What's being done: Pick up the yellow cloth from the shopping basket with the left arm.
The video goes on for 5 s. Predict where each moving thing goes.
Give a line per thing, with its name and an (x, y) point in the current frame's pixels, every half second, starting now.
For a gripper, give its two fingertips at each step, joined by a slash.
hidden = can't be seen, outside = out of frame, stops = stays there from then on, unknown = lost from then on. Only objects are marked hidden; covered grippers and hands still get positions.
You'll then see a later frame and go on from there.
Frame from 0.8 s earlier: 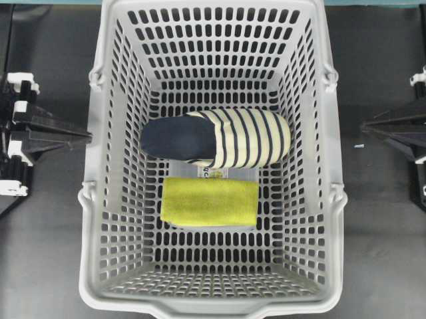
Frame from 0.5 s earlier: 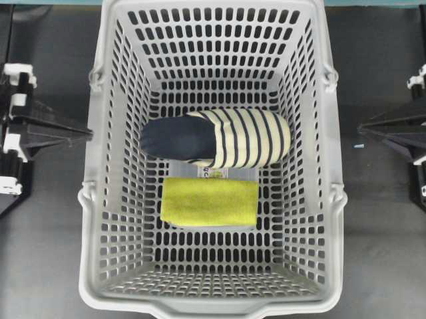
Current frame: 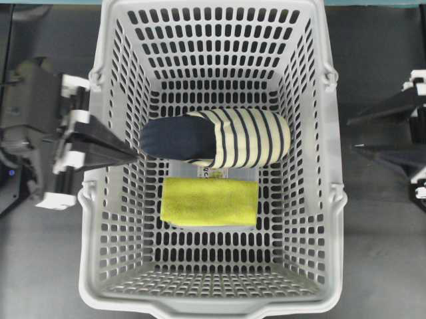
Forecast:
yellow cloth: (209, 201) (209, 202) (209, 202) (209, 203) (207, 200) (206, 190) (209, 177) (211, 166) (212, 160) stops
robot's left gripper: (149, 153)/(148, 161) (197, 153)/(190, 208) (231, 182)/(224, 230) (218, 189)/(212, 229) (213, 200)/(211, 212) (229, 177)/(227, 194) (232, 173)/(229, 191) (234, 159)/(232, 176) stops
robot's right gripper: (362, 166)/(358, 123) (362, 170)/(357, 114) (362, 169)/(357, 113) (362, 169)/(358, 113) stops

